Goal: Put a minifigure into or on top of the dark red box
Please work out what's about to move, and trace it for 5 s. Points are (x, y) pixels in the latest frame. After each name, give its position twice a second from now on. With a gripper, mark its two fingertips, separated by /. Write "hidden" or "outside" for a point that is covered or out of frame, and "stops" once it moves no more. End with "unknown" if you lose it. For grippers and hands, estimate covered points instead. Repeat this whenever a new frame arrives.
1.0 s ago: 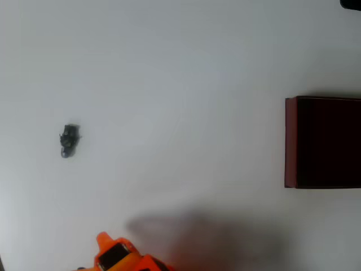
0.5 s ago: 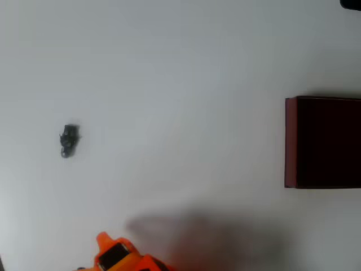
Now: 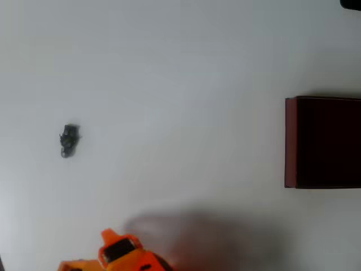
orange robot gripper: (109, 230)/(104, 232) (121, 217)/(118, 219) (105, 203)/(101, 205) (94, 185)/(90, 186) (79, 168)/(75, 168) (77, 157)/(70, 158) (81, 150)/(67, 152) (85, 143)/(63, 146) (85, 140)/(64, 142) (183, 150)/(164, 153) (282, 160)/(264, 164)

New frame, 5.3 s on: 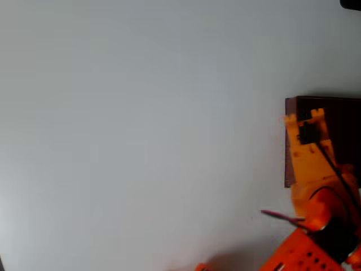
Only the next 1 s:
orange robot gripper: (341, 166)/(324, 171) (291, 154)/(280, 157) (250, 144)/(244, 147)

